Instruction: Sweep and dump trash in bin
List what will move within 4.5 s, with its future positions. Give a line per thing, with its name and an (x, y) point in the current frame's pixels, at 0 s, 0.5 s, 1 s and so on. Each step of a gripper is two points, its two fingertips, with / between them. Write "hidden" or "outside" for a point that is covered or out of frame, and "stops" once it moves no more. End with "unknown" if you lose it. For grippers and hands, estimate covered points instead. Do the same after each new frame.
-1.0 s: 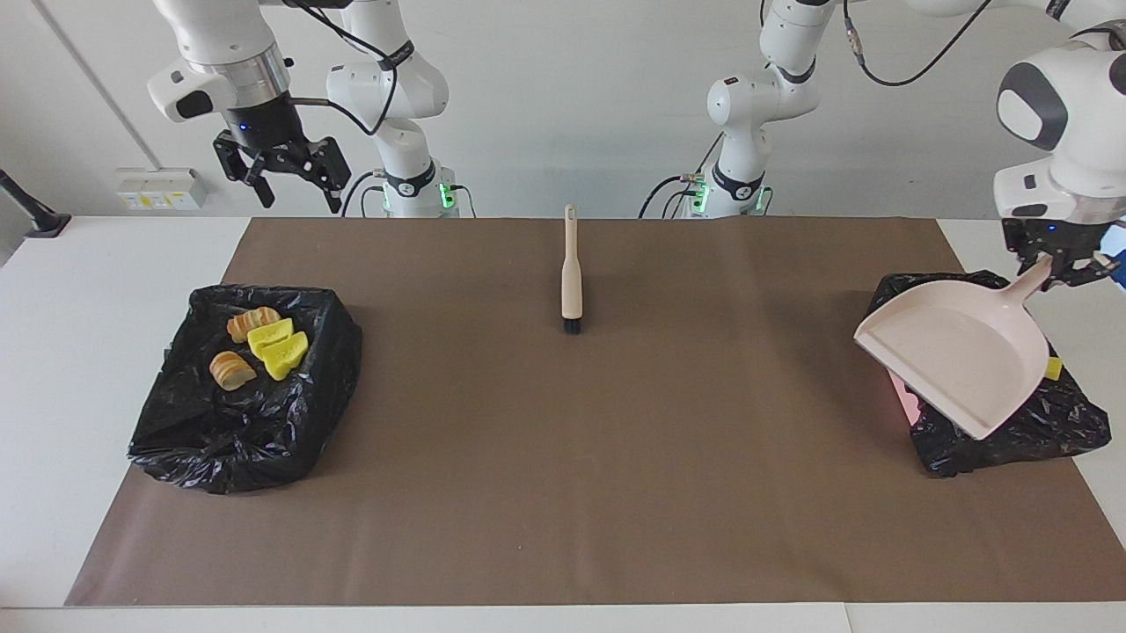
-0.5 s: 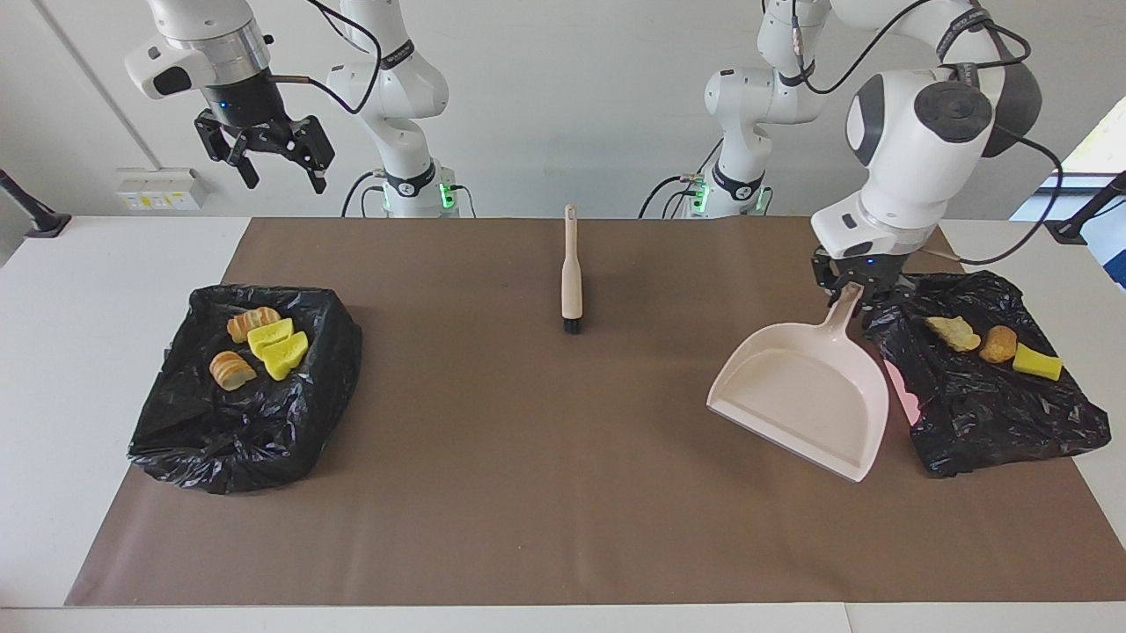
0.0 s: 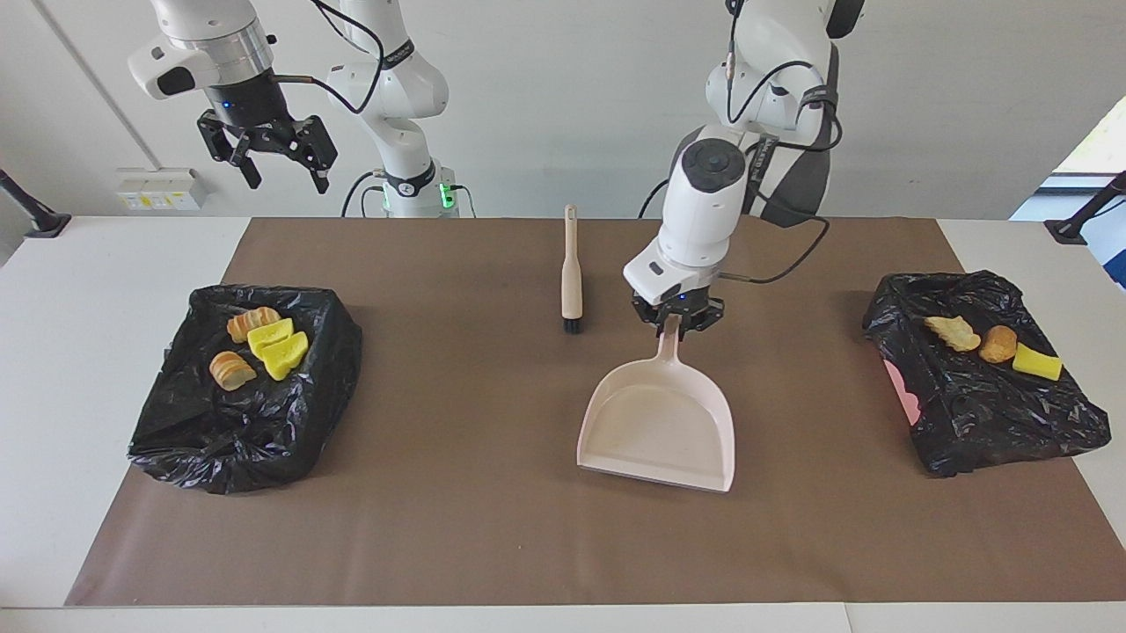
pink dustpan: (658, 420) (605, 442) (576, 458) stops
robot's left gripper: (662, 334)/(680, 337) (582, 361)/(599, 361) (568, 379)/(586, 380) (559, 377)/(605, 378) (662, 327)/(720, 333) (786, 257)/(851, 266) (831, 218)/(897, 226) (853, 219)/(920, 224) stops

